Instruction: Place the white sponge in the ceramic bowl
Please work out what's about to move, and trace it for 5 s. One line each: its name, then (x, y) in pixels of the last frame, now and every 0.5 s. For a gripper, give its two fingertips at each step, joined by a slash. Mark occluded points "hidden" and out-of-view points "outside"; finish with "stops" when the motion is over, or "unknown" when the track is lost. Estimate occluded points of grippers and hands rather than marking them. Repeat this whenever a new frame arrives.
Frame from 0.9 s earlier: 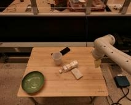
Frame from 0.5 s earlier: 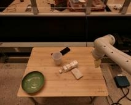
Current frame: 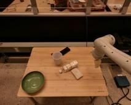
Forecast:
white sponge: (77, 74) (77, 74) (77, 74) (77, 74) (77, 74) (77, 74) (77, 74) (77, 74) (77, 74) (77, 74) (73, 74)
robot's right gripper: (95, 66)/(90, 53) (95, 66)/(90, 53) (95, 66)/(90, 53) (95, 66)/(90, 53) (95, 66)/(90, 53) (95, 66)/(90, 53) (95, 66)/(90, 53) (88, 67)/(83, 55) (82, 69)/(77, 57) (79, 73)/(74, 61) (82, 74)/(79, 61)

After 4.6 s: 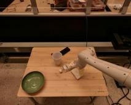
white sponge: (77, 74) (72, 74) (68, 75) (63, 75) (58, 76) (54, 77) (49, 77) (45, 78) (40, 78) (35, 79) (35, 78)
robot's right gripper: (79, 73)/(74, 61) (83, 75)/(81, 62) (83, 77)/(82, 64) (79, 82)/(78, 69) (77, 80)/(77, 68) (72, 73)/(72, 68) (62, 65)/(62, 64) (47, 68)/(47, 67) (38, 75)/(38, 74) (37, 81)/(35, 73) (40, 81)/(37, 71)

